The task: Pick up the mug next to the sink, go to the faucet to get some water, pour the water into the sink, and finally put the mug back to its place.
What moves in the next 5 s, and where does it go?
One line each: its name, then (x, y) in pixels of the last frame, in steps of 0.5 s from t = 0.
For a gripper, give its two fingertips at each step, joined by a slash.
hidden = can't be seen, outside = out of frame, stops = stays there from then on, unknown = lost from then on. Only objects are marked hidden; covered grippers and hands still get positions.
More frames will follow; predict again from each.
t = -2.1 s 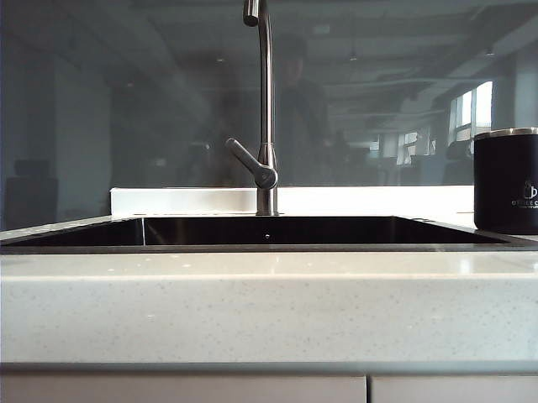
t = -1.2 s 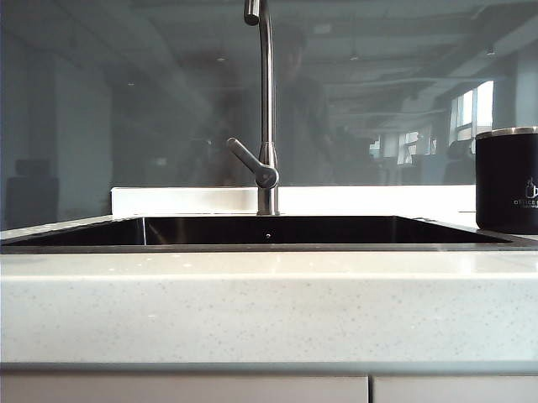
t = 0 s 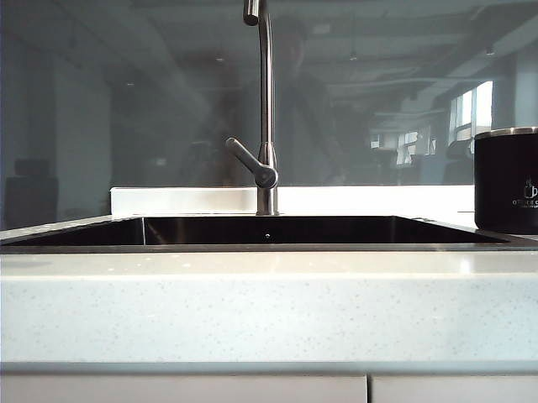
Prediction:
black mug with steel rim: (516, 181) (518, 181) (501, 144) (464, 87) (302, 60) (262, 59) (258, 44) (257, 38) stops
robot's left gripper: outside outside outside outside outside (42, 119)/(45, 119) (144, 161)/(146, 161) (230, 161)/(246, 149) (238, 151)/(254, 144) (241, 144)/(251, 139) (240, 138)/(251, 134)
robot's right gripper: outside outside outside (499, 97)/(503, 99) (328, 66)/(331, 67) (298, 71)/(301, 72) (296, 47)/(299, 48) (296, 42)/(299, 43) stops

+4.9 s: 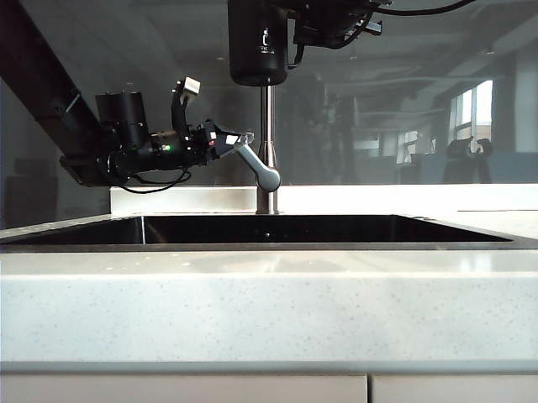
black mug with steel rim: (258, 39) (258, 42) (258, 43) (259, 46) (259, 45) (262, 48) (266, 41) (324, 62) (362, 54) (368, 39) (370, 39)
robot's left gripper: (242, 142)/(252, 137) (235, 147)/(249, 144) (233, 150)/(247, 146) (232, 149)/(247, 146) (216, 140)/(235, 137) (221, 131)/(237, 127) (211, 125)/(216, 122) (201, 106)/(201, 105) (200, 103)/(201, 102) (203, 125)/(204, 124) (205, 147)/(206, 145)
robot's right gripper: (297, 41)/(300, 42) (297, 43)/(300, 44) (297, 44)/(300, 45) (297, 47)/(300, 47) (297, 44)/(300, 45) (296, 44)/(300, 45) (304, 38)/(308, 39) (338, 32)/(341, 31) (346, 16)/(346, 13) (341, 4)/(340, 0) (340, 4)/(339, 1)

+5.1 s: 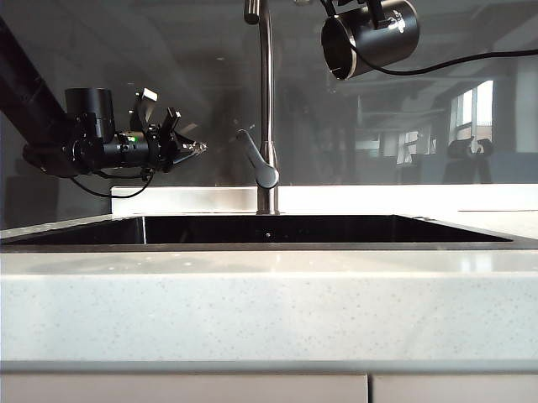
black mug with steel rim: (370, 39) (334, 63) (404, 93) (486, 133) (515, 159) (521, 178) (518, 179) stops
robot's right gripper: (340, 4)/(339, 1) (359, 43)/(362, 41) (440, 89)/(444, 89) outside outside outside outside outside outside outside outside

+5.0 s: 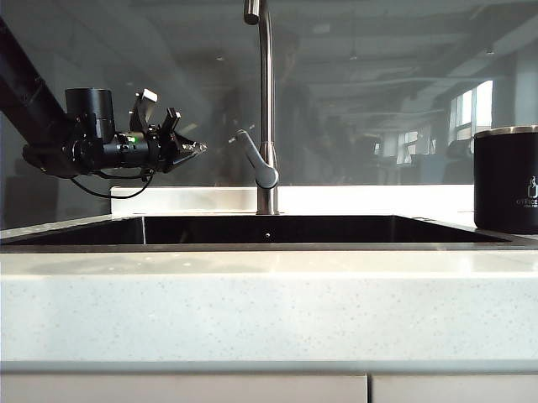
robot's left gripper: (205, 147)/(206, 146) (205, 147)/(206, 146) (205, 147)/(206, 146) (205, 147)/(206, 146) (205, 147)/(206, 146) (205, 147)/(206, 146) (205, 147)/(206, 146) (205, 148)/(206, 147) (160, 87)/(161, 86) outside outside

